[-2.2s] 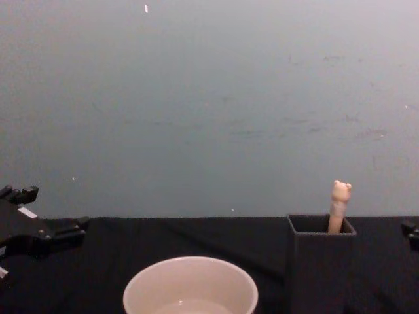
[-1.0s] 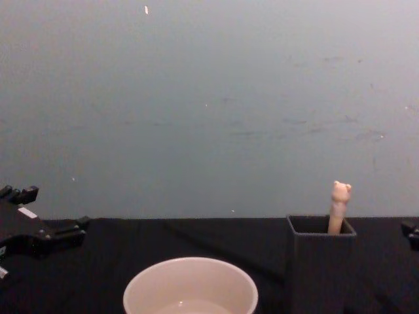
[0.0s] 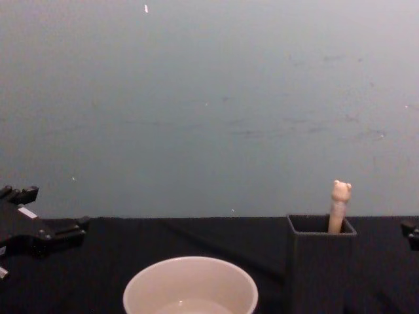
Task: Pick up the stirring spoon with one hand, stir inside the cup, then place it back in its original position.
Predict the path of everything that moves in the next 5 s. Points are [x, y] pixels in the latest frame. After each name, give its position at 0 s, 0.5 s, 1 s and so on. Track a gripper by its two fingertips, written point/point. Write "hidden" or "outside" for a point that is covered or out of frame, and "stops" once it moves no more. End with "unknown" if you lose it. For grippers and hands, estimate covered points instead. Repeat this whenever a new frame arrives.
metal spoon with beige bear handle: [331, 246] [331, 246] [331, 246] [331, 246] [331, 246] [331, 246] [330, 244] [324, 221] [318, 155] [278, 141] [237, 200]
robot's right gripper: [409, 227]/outside [391, 216]/outside [342, 208]/[384, 196] [310, 200]/[353, 191] [306, 204]/[348, 194] [312, 202]/[341, 195] [324, 200]/[333, 197] [316, 179]/[325, 177] [326, 89]/[335, 88] [266, 75]/[275, 74] [192, 160]/[201, 154]

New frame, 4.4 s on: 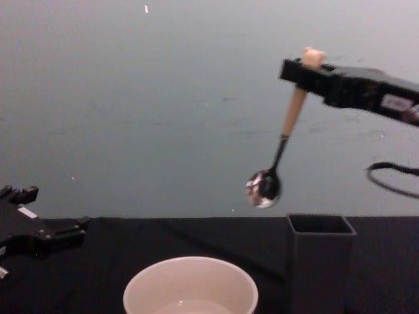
metal spoon with beige bear handle: [287, 129] [245, 188] [203, 247] [195, 257] [211, 251] [208, 264] [180, 266] [186, 252] [201, 247] [209, 260] [207, 264]
robot's right gripper: [286, 71]/[295, 70] [202, 138]/[211, 133] [181, 205]/[189, 198] [174, 210]/[183, 203] [194, 198]/[202, 191] [193, 214]/[202, 206] [155, 222]/[165, 213] [166, 200]/[175, 193] [179, 196]/[188, 190] [198, 211]/[207, 204] [167, 221]/[177, 213]

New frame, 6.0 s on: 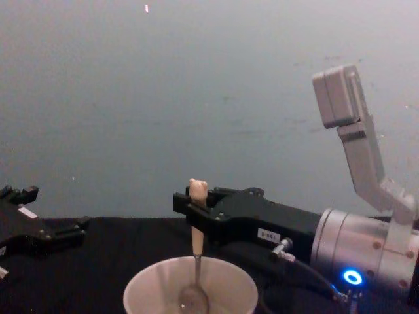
metal spoon with beige bear handle: [196, 250] [199, 262] [201, 274] [190, 269] [197, 253] [202, 250] [219, 257] [208, 273] [174, 271] [192, 247] [202, 249]
robot's right gripper: [181, 201]/[190, 196] [195, 202]/[204, 196] [192, 216]/[201, 210] [162, 213]/[172, 207] [181, 199]/[190, 194] [187, 200]/[197, 195] [205, 205]/[214, 200] [197, 221]/[206, 215] [157, 217]/[167, 211] [178, 196]/[188, 191] [188, 199]/[198, 194]

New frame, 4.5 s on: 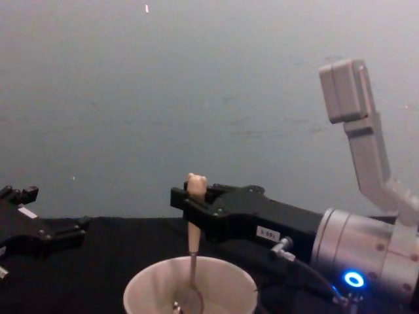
metal spoon with beige bear handle: [192, 247] [202, 249] [222, 199] [243, 149] [292, 123] [327, 141] [325, 180] [322, 214] [328, 234] [329, 243] [330, 247]
robot's right gripper: [178, 196]/[188, 191] [188, 199]/[198, 194] [188, 196]/[197, 192] [214, 115]/[223, 112] [289, 49]/[299, 48] [324, 87]/[335, 85] [313, 124]/[324, 122] [315, 166]/[326, 165] [324, 185]/[334, 184] [322, 199]/[332, 198] [321, 201]/[332, 199]

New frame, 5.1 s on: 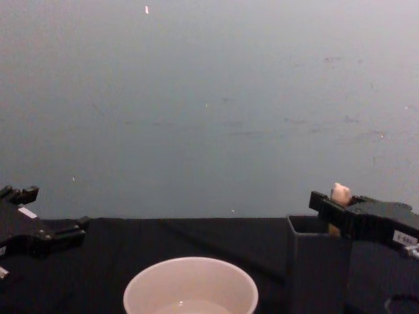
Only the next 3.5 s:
robot's right gripper: [318, 200]/[334, 199] [305, 201]/[344, 196] [311, 160]/[359, 157] [380, 153]/outside [361, 245]/[411, 234] [359, 253]/[409, 240] stops

